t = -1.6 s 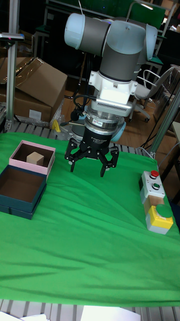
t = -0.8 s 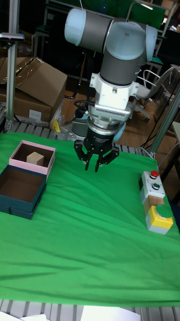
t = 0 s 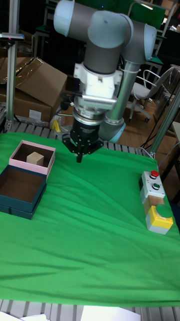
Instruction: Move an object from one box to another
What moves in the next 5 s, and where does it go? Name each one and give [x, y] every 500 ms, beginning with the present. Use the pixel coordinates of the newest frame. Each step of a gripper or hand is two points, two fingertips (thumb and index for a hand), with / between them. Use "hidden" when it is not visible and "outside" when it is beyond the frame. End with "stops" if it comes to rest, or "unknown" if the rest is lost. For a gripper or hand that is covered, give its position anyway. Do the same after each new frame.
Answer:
light blue box: hidden hidden hidden hidden hidden hidden hidden hidden [172, 162] [175, 163] [178, 165]
black two-finger gripper: [78, 162]/[80, 162] [73, 160]/[75, 161] [68, 158]/[71, 159] [66, 158]/[68, 158] [66, 158]/[68, 158] [58, 156]/[61, 156] [40, 153]/[47, 153] [31, 153]/[42, 152] [33, 155]/[42, 152] [36, 154]/[41, 152] [38, 154]/[40, 153]

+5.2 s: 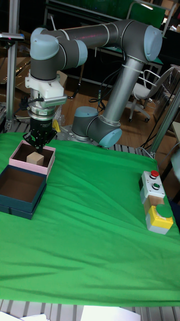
wooden cube: [35, 160] [35, 160] [35, 160] [35, 160] [35, 160] [35, 160] [35, 161] [35, 161] [38, 158] [35, 153] [32, 155]
light blue box: [179, 165] [176, 206] [174, 246] [172, 270] stops
push-button control unit: [155, 203] [155, 203] [155, 203] [155, 203] [156, 206] [156, 209] [157, 210] stops
black two-finger gripper: [38, 153]/[40, 153] [35, 155]/[42, 151] [32, 157]/[44, 150] [30, 159]/[45, 150] [27, 163]/[43, 152] [25, 165]/[41, 155] [26, 165]/[39, 156] [28, 164]/[38, 157] [31, 160]/[43, 152] [27, 154]/[41, 146] [24, 155]/[38, 148]
hand on the left: outside outside outside [166, 178]/[155, 170] [163, 182]/[152, 173] [161, 185]/[150, 175] [161, 183]/[151, 176] [160, 181]/[152, 177] stops

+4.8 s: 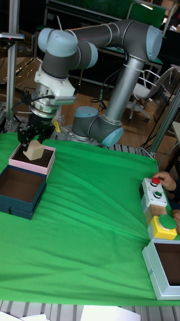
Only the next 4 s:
wooden cube: [33, 150] [31, 161] [28, 172] [26, 179] [24, 182] [22, 186] stops
black two-finger gripper: [25, 151]/[39, 144] [22, 162]/[35, 154] [20, 173]/[32, 164] [22, 174]/[32, 167] [28, 170]/[34, 165] [34, 165]/[37, 163] [48, 162]/[50, 161] [65, 159]/[67, 159] [78, 157]/[80, 158]

